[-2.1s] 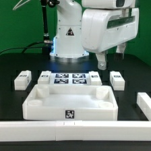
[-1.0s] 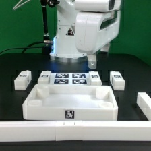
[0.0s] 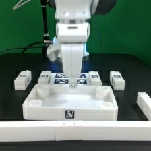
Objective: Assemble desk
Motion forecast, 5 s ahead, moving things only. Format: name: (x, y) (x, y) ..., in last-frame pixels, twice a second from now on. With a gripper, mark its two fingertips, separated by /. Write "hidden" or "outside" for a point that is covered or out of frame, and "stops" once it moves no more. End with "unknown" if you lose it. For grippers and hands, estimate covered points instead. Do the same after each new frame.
white square tabletop: (71, 102) (71, 102) (71, 102) (73, 103) (90, 108) (102, 111) stops
gripper: (73, 86)/(73, 78) (72, 92)/(72, 85) (72, 89)/(72, 88) (72, 89)/(72, 88) (95, 95)/(95, 94) (97, 97)/(97, 96) (98, 99)/(96, 94) (98, 102)/(95, 92) (102, 96)/(101, 87) (120, 84)/(128, 77) (114, 83)/(131, 77)

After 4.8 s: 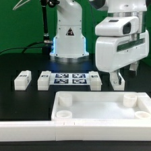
white table leg with tags: (117, 80) (117, 80) (117, 80) (117, 80) (117, 80) (117, 80) (117, 81) (117, 81) (116, 74) (120, 64) (129, 43)
gripper: (119, 84)/(130, 78) (115, 78)/(138, 75) (112, 80)/(136, 78) (114, 81)/(136, 79) (108, 79)/(130, 78) (109, 84)/(130, 83) (113, 84)/(127, 84) (116, 84)/(125, 84) (115, 75)/(125, 74) (119, 63)/(129, 62) (125, 36)/(138, 34)

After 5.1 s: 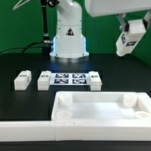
white table leg with tags: (131, 38) (135, 45) (150, 52) (149, 64) (147, 79) (147, 87) (147, 90) stops
gripper: (128, 31)/(141, 29) (131, 32)/(144, 31) (150, 29)/outside (141, 44)/outside (141, 60)/outside (142, 67)/outside (145, 71)/outside (140, 72)/outside (137, 72)/outside (137, 68)/outside (139, 72)/outside

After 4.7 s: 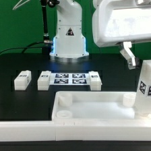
white table leg with tags: (147, 90) (147, 90) (147, 90) (147, 90) (146, 89) (143, 89) (142, 89) (141, 89) (141, 89) (143, 89) (144, 90)
gripper: (139, 68)/outside (140, 74)/outside (144, 77)/outside (142, 74)/outside (143, 71)/outside (137, 73)/(145, 76) (134, 73)/outside (129, 74)/outside (128, 78)/outside (135, 77)/(150, 75) (136, 77)/(149, 79)

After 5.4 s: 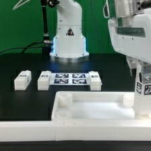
gripper: (138, 78)/(145, 81) (135, 74)/outside (130, 75)/outside (135, 77)/outside (138, 77)/outside (143, 76)/(150, 80) (142, 75)/outside (137, 74)/outside (130, 75)/outside (137, 74)/outside (142, 73)/outside

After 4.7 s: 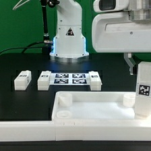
gripper: (139, 74)/outside (144, 73)/outside (141, 73)/outside (133, 76)/outside (129, 80)/outside (137, 79)/outside (142, 78)/outside (141, 77)/outside (139, 76)/outside (139, 76)/outside (140, 76)/outside

